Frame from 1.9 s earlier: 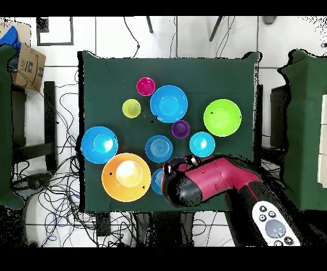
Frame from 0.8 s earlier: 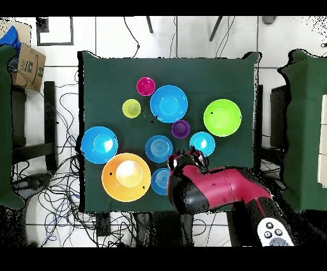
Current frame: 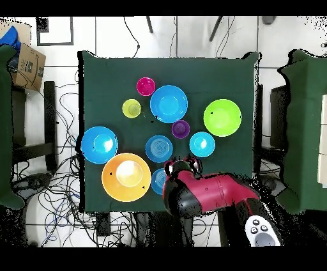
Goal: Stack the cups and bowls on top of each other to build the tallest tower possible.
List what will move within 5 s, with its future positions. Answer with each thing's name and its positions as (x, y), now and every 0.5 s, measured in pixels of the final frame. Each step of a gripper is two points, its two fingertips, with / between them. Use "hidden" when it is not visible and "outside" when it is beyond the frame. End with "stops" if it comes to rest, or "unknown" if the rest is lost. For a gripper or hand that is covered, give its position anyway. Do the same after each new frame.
gripper: (176, 156)/(186, 154) (164, 165)/(174, 163) (157, 173)/(167, 171) (157, 179)/(166, 176) (162, 180)/(171, 178) (165, 181)/(174, 180) (166, 181)/(175, 179) (168, 177)/(178, 176) (170, 176)/(180, 175) (171, 173)/(180, 172) (168, 172)/(177, 170)

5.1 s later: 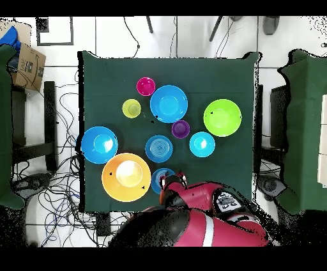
gripper: (168, 172)/(177, 171) (165, 174)/(174, 172) (167, 175)/(176, 173) (167, 175)/(176, 173) (167, 175)/(176, 173) (167, 175)/(176, 173) (167, 174)/(176, 173) (170, 175)/(179, 174) (170, 175)/(179, 174) (172, 172)/(181, 171) (174, 171)/(180, 170)

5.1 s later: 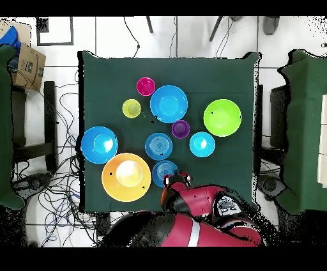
small blue ribbed bowl: (166, 174) (166, 172) (167, 171) (169, 171) (171, 172) (170, 170) (171, 169) (176, 168) (183, 166) (189, 159) (194, 154)
gripper: (177, 170)/(178, 170) (179, 169)/(179, 169) (179, 167)/(179, 167) (182, 169)/(182, 169) (184, 172)/(184, 172) (183, 171)/(183, 171) (184, 168)/(184, 168) (190, 170)/(190, 170) (197, 167)/(197, 167) (203, 160)/(203, 160) (210, 154)/(210, 154)

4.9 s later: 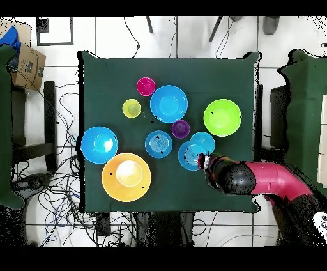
small blue ribbed bowl: (193, 155) (196, 151) (200, 147) (203, 146) (199, 145) (197, 146) (196, 146) (196, 146) (197, 146) (201, 145) (203, 145)
gripper: (208, 156)/(208, 156) (212, 151)/(212, 151) (215, 148)/(215, 148) (217, 146)/(217, 146) (213, 145)/(213, 145) (210, 146)/(210, 146) (210, 146)/(210, 146) (210, 146)/(210, 146) (211, 146)/(211, 146) (216, 145)/(216, 145) (217, 144)/(217, 144)

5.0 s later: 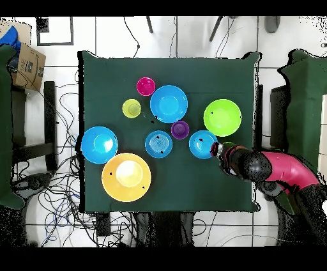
gripper: (217, 144)/(217, 144) (219, 146)/(219, 146) (215, 146)/(224, 147) (215, 146)/(224, 147) (212, 148)/(222, 149) (198, 152)/(208, 152) (187, 151)/(197, 150) (189, 153)/(198, 152) (187, 157)/(196, 156) (183, 161)/(193, 160) (181, 166)/(190, 165)

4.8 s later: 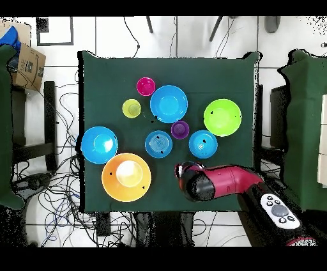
gripper: (182, 164)/(191, 163) (181, 167)/(190, 166) (177, 170)/(187, 169) (170, 168)/(180, 167) (170, 167)/(179, 167) (175, 168)/(184, 168) (174, 171)/(184, 171) (170, 173)/(180, 174) (170, 176)/(179, 176) (169, 177)/(178, 177) (170, 172)/(179, 173)

